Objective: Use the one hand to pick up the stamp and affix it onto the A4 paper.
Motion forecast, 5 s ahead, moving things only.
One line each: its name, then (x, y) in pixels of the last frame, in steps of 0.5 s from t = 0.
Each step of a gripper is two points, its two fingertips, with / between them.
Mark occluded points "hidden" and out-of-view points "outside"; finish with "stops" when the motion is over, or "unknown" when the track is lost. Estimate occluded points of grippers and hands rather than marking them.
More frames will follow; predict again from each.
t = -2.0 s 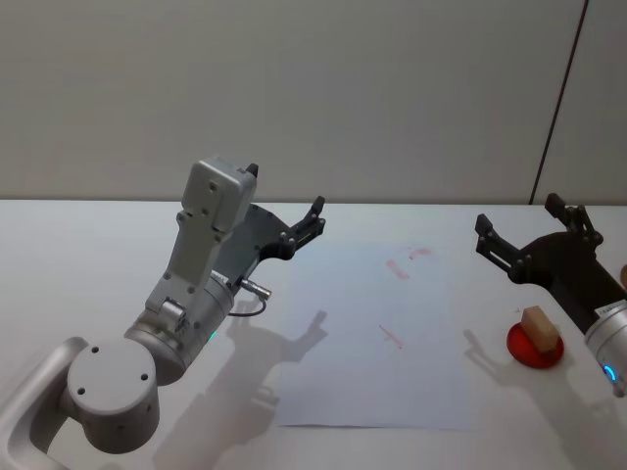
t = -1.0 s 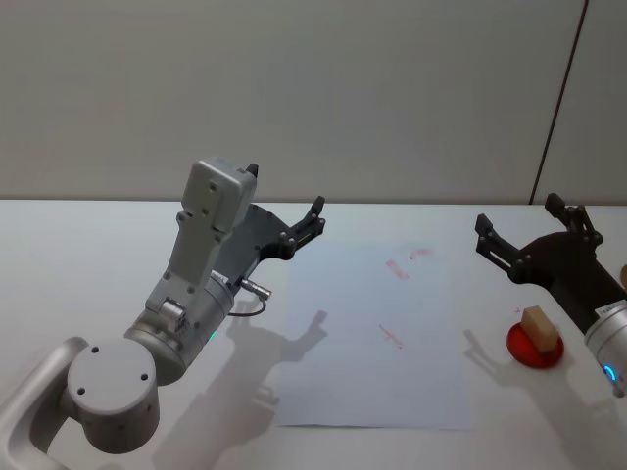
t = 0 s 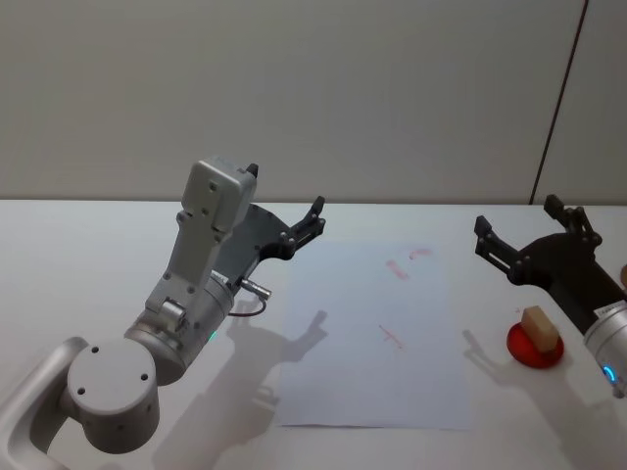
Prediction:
wooden stamp: (540, 329) (540, 329) (540, 329) (540, 329) (540, 329) (540, 329) (540, 329) (540, 329) (540, 329) (539, 315) (528, 303)
robot's right gripper: (486, 221)/(551, 202) (487, 255)/(552, 233) (521, 285)/(588, 264) (517, 314)/(579, 293) (523, 333)/(585, 317) (523, 340)/(584, 325) (519, 338)/(578, 323) (519, 334)/(569, 321) (531, 330)/(555, 323) (537, 328)/(550, 324) (534, 295)/(547, 291)

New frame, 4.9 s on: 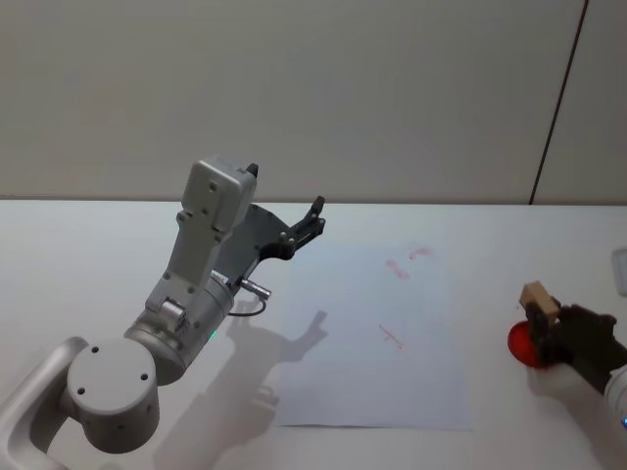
wooden stamp: (539, 304) (487, 302) (434, 301) (396, 327) (390, 333) (398, 331) (387, 286) (375, 233) (387, 195) (438, 196) (492, 217)
white A4 paper: (370, 333) (370, 333) (370, 333) (370, 333) (367, 335) (377, 332) (374, 322) stops
robot's right gripper: (535, 304)/(549, 300) (505, 261)/(518, 256) (436, 284)/(448, 277) (395, 329)/(405, 321) (392, 340)/(402, 332) (400, 343)/(410, 336) (397, 317)/(408, 310) (368, 231)/(380, 223) (376, 199)/(389, 192) (436, 203)/(449, 197) (490, 221)/(504, 215)

